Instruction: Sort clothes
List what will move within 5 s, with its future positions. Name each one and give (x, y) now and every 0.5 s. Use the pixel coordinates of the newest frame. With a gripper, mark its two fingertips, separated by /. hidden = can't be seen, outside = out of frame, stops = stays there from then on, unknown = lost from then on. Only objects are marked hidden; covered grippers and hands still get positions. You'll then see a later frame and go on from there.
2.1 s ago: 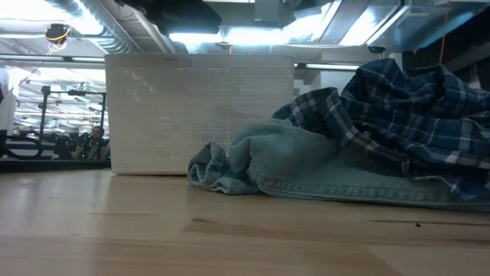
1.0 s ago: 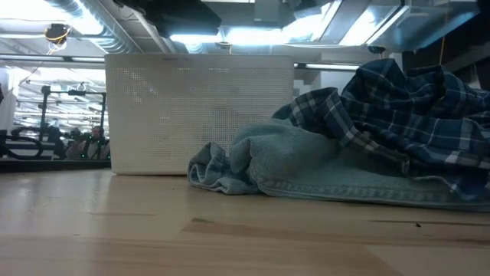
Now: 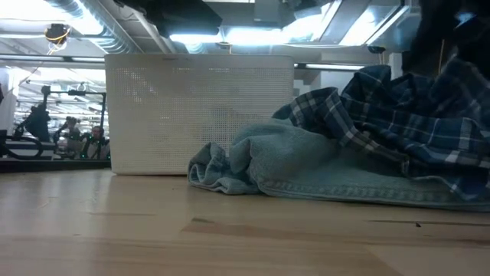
blue plaid shirt: (408, 121) (409, 117) (415, 93) (428, 60) (423, 83) (418, 106) (413, 129) (411, 124) (413, 131) (415, 136) (415, 136)
robot's left gripper: (218, 31)/(220, 23) (217, 31)/(220, 24) (217, 32)/(220, 24) (217, 32)/(220, 25) (217, 32)/(220, 24) (215, 36)/(217, 30) (212, 43)/(215, 36) stops
robot's right gripper: (431, 93)/(404, 67) (413, 86)/(409, 83) outside outside outside (361, 50)/(361, 49) (368, 93)/(364, 87) (378, 36)/(369, 34) (404, 31)/(389, 36) (464, 63)/(428, 75) outside

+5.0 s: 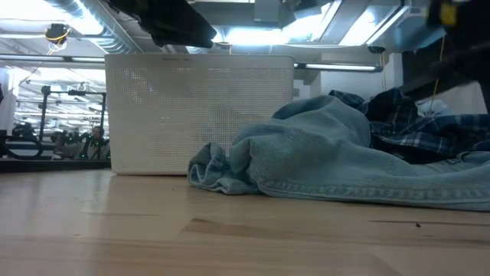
blue plaid shirt: (415, 136) (415, 136) (415, 136) (415, 136) (410, 137) (401, 140) stops
light blue jeans: (348, 159) (348, 159) (348, 159) (348, 159) (341, 161) (331, 165) (331, 166) (331, 166) (331, 166) (334, 162) (339, 153)
robot's right gripper: outside outside outside outside/(462, 115) (455, 180)/(398, 161) (326, 119)/(297, 94) outside/(439, 65) outside/(475, 128) outside/(459, 153) (435, 132)/(393, 95) (361, 131)/(341, 98)

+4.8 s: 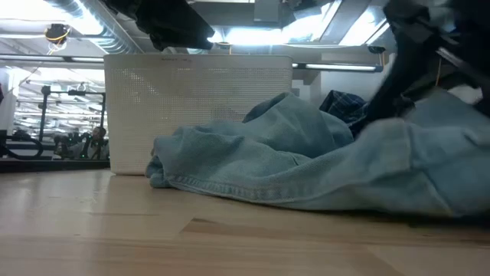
light blue jeans: (337, 158) (342, 146) (337, 136) (325, 136) (328, 135) (326, 109) (323, 84) (310, 74) (288, 73) (253, 78) (240, 80)
white perforated laundry basket: (198, 115) (198, 115) (197, 114) (196, 114) (196, 114) (196, 114) (196, 113) (204, 114) (208, 115) stops
robot's left gripper: (211, 45)/(213, 36) (208, 51)/(209, 43) stops
robot's right gripper: (399, 149)/(366, 113) (330, 136)/(316, 108) (300, 145)/(284, 121) (279, 163)/(266, 144) (284, 145)/(281, 142) (300, 74)/(298, 73) (311, 16)/(310, 15) outside outside outside outside

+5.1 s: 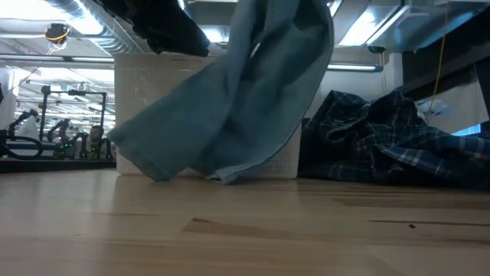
light blue jeans: (239, 81) (226, 94) (223, 99) (221, 103) (220, 104) (220, 104) (220, 104) (220, 104) (220, 105) (218, 105) (215, 105)
robot's left gripper: (207, 53)/(208, 45) (207, 53)/(207, 46) (206, 54)/(206, 48) (206, 55)/(206, 49) (205, 56)/(205, 50) (205, 57)/(204, 51) (205, 57)/(204, 51) (204, 57)/(204, 52) (196, 69)/(196, 62) (181, 94)/(184, 90) (183, 94)/(185, 90)
robot's right gripper: outside outside (220, 13)/(220, 12) (216, 71)/(216, 69) (224, 60)/(225, 52) (247, 5)/outside (296, 0)/outside (339, 16)/(321, 9) (344, 104)/(334, 91) (309, 122)/(311, 114) (259, 118)/(264, 107)

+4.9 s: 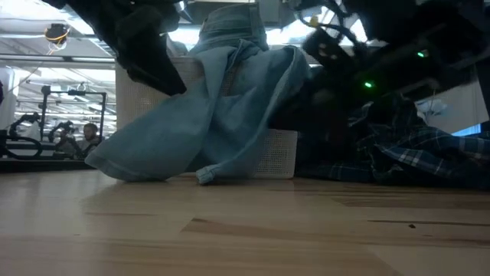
light blue jeans: (216, 105) (210, 105) (208, 103) (206, 100) (205, 98) (208, 92) (219, 74) (237, 63) (234, 90) hidden hidden
robot's left gripper: (181, 95)/(184, 91) (191, 98)/(192, 94) (206, 93)/(205, 88) (219, 73)/(217, 64) (225, 64)/(224, 54) (220, 51)/(218, 40) (196, 34)/(193, 21) stops
robot's right gripper: (271, 123)/(274, 113) (243, 111)/(248, 98) (227, 85)/(232, 78) (221, 76)/(228, 73) (214, 61)/(219, 59) (217, 53)/(218, 52) (230, 33)/(231, 32) outside (240, 15)/(241, 14) (228, 96)/(229, 95) (221, 113)/(222, 111)

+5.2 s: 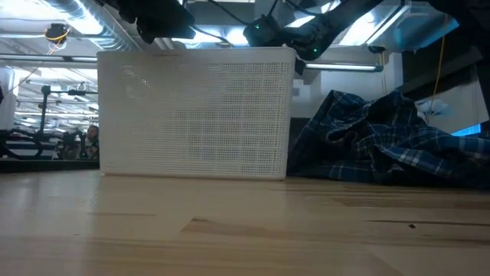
robot's right gripper: (217, 108)/(218, 106) (219, 85)/(219, 79) (242, 61)/(237, 57) (291, 19)/(279, 16) (355, 5)/outside (410, 77)/(397, 70) (404, 116)/(391, 109) (407, 143)/(395, 137) (394, 158)/(385, 152) (397, 169)/(395, 168) (434, 109)/(429, 110)

